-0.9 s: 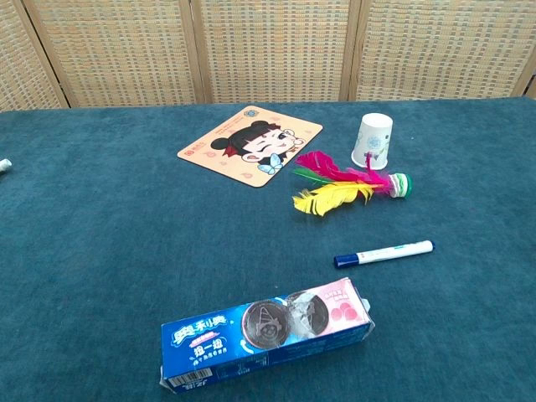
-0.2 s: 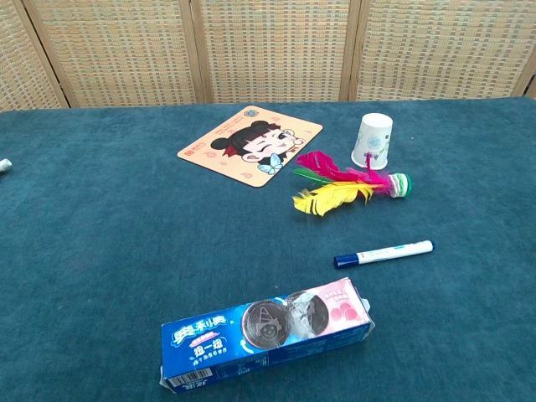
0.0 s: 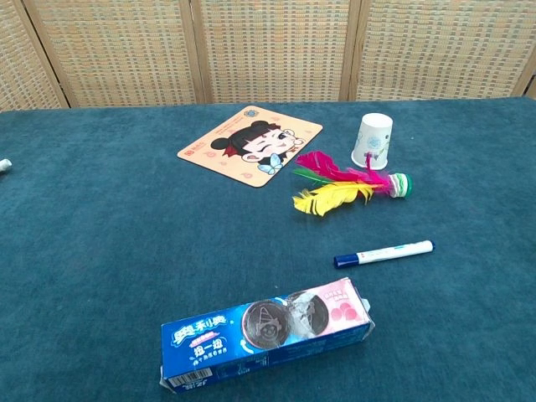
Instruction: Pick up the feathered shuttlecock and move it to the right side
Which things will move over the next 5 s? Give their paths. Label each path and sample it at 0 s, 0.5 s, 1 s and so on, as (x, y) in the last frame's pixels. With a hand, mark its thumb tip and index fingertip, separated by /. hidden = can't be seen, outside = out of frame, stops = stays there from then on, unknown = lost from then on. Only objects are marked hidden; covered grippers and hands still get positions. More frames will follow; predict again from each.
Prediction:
right robot hand: outside outside (437, 140)/(415, 77) (360, 160)/(345, 122) (323, 169)/(311, 141) (313, 173)/(302, 148) (311, 179)/(303, 154) (314, 180)/(307, 158) (318, 181)/(313, 160) (319, 173)/(316, 158) (325, 178)/(322, 163)

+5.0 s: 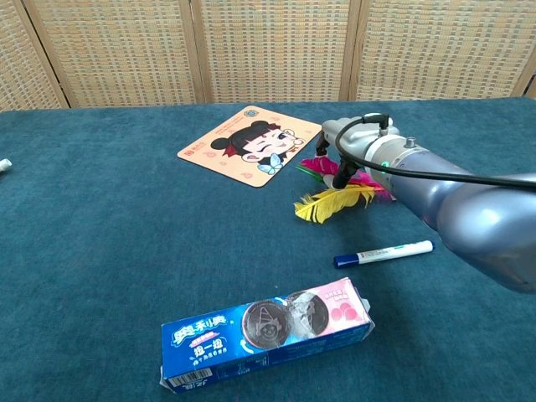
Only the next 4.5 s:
colorful feathered shuttlecock: (353, 188) (354, 181) (360, 154) (380, 117) (394, 115) (421, 107) (472, 113) (493, 126) (497, 135) (504, 141)
right robot hand: (325, 178)/(322, 163) (331, 173)/(328, 160) (344, 140)/(341, 126) (368, 100)/(365, 90) (389, 90)/(389, 81) (425, 80)/(425, 72) (480, 88)/(481, 79) (503, 102)/(506, 91) (508, 112)/(504, 101) outside

